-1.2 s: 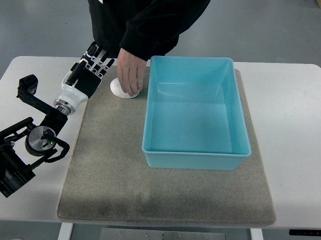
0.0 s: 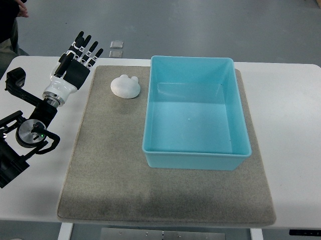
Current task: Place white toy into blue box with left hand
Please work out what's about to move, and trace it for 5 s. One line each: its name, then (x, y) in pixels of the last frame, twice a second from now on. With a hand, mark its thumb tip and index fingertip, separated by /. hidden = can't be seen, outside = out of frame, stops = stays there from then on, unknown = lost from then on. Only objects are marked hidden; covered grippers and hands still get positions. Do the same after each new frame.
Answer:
white plush toy: (125, 87) (125, 87) (125, 87) (125, 87) (125, 87) (125, 87) (125, 87) (125, 88) (125, 82) (144, 49) (184, 99)
black and white robot hand: (71, 54)/(82, 32) (74, 44)/(81, 27) (79, 38)/(81, 23) (91, 46)/(85, 25) (112, 66)/(108, 33) (116, 83)/(121, 54) (120, 99)/(133, 75) (122, 97)/(133, 78) (124, 89)/(133, 75) (143, 59)/(151, 39) (180, 107)/(194, 91)

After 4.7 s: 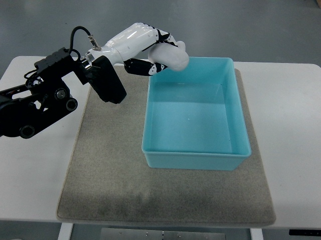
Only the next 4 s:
white plush toy: (169, 56) (189, 111) (194, 115) (186, 123) (184, 125) stops
black and white robot hand: (167, 67)/(177, 46) (184, 119)/(200, 102) (182, 115)/(202, 86) (167, 55)/(158, 17) (126, 25)/(105, 1) (96, 25)/(78, 17) (85, 30)/(74, 30) (82, 36)/(75, 39) (82, 38)/(77, 40)

